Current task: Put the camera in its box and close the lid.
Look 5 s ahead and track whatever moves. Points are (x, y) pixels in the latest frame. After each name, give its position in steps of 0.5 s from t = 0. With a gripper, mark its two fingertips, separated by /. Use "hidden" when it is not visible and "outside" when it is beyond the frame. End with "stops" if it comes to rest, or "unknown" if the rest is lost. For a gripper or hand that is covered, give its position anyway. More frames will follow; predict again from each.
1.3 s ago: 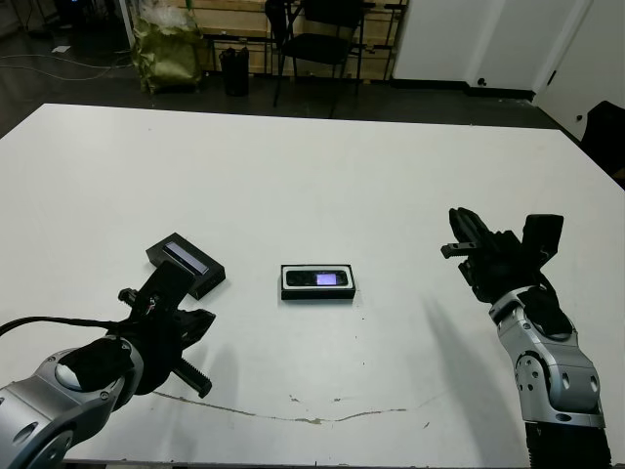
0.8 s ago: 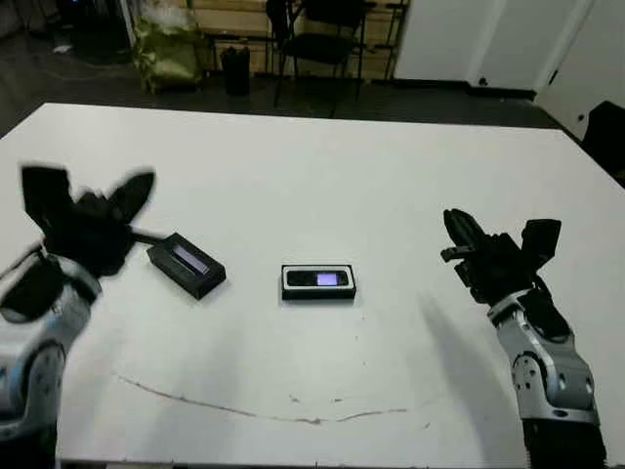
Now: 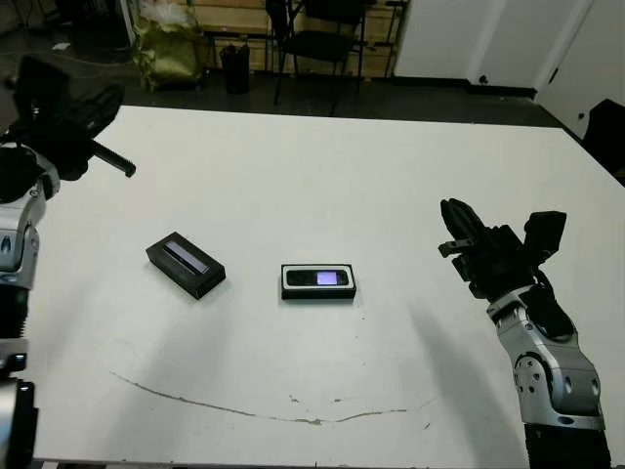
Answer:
left gripper: (118, 85)/(123, 89) (121, 135)/(124, 139) (123, 186)/(125, 189) (128, 231)/(129, 235) (141, 253)/(138, 257) (135, 264)/(132, 268) (135, 269)/(133, 273) (144, 266)/(142, 270) (153, 263)/(151, 267) (157, 261)/(155, 265) (166, 258)/(164, 262)

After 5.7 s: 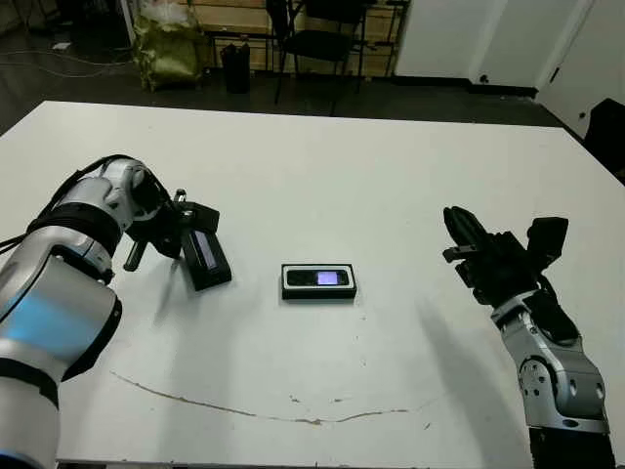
black box lid with silver stripe: (205, 257) (215, 255) (228, 256) (238, 259) stops
left gripper: (180, 255)/(177, 259) (193, 254)/(190, 258) (211, 251)/(209, 254) (226, 249)/(223, 253) (196, 182)/(195, 187) (179, 141)/(188, 149) (179, 152)/(207, 162) (193, 214)/(245, 227) (195, 255)/(260, 270) (190, 258)/(255, 271) (203, 251)/(270, 258)
right gripper: (445, 208)/(454, 206) (445, 206)/(454, 204) (445, 207)/(454, 205) (445, 208)/(454, 206) (445, 210)/(453, 208) (439, 212)/(448, 210) (434, 214)/(443, 212) stops

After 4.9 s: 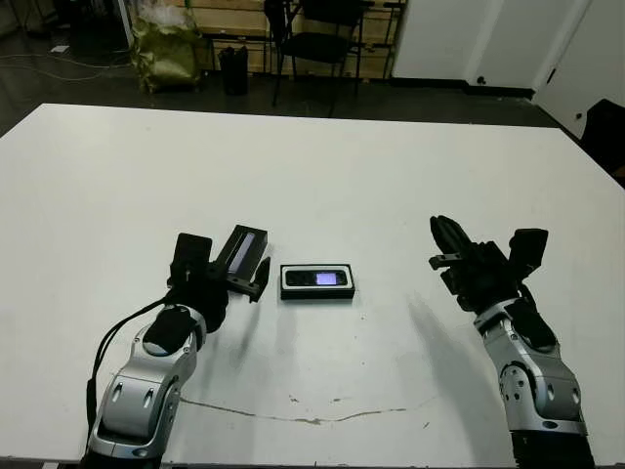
black box lid with silver stripe: (238, 259) (238, 259) (238, 259) (238, 259) (238, 259) (238, 259) (237, 258) (232, 256) (226, 239) (222, 202) (217, 164)
left gripper: (202, 250)/(270, 257) (200, 252)/(265, 264) (200, 254)/(263, 268) (204, 255)/(265, 268) (206, 257)/(265, 267) (209, 259)/(265, 266) (210, 260)/(258, 270) (213, 259)/(248, 267) (206, 242)/(241, 251) (199, 202)/(235, 218) (191, 162)/(228, 185)

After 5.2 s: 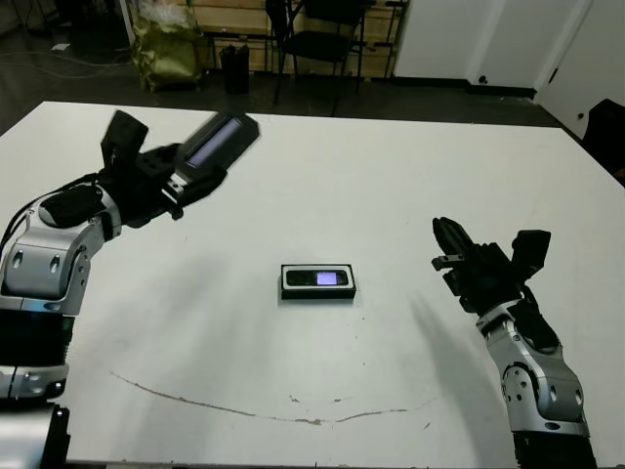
black box lid with silver stripe: (216, 149) (248, 185) (277, 217) (301, 246) (300, 258) (310, 264) (315, 266) (317, 268) (320, 269) (321, 269) (323, 274)
left gripper: (188, 146)/(226, 172) (226, 173)/(244, 211) (256, 205)/(271, 242) (283, 234)/(294, 270) (283, 243)/(294, 279) (293, 246)/(299, 281) (297, 247)/(302, 283) (298, 249)/(302, 286) (300, 249)/(303, 286) (302, 249)/(304, 286) (304, 253)/(307, 292)

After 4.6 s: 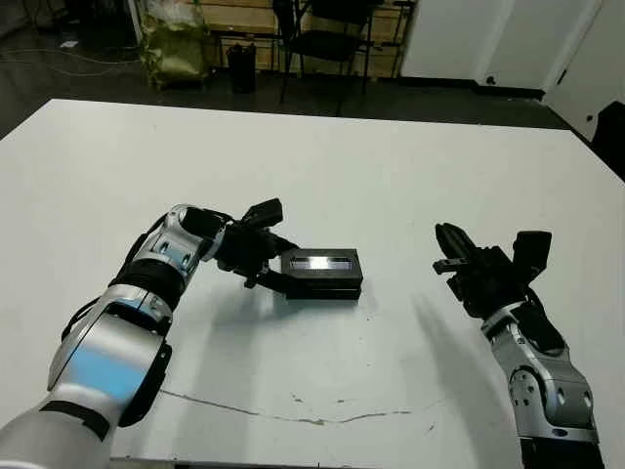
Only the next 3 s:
left gripper: (302, 249)/(305, 286) (304, 254)/(308, 293) (307, 259)/(311, 300) (312, 258)/(310, 307) (299, 235)/(303, 286) (234, 182)/(257, 209) (158, 150)/(196, 155)

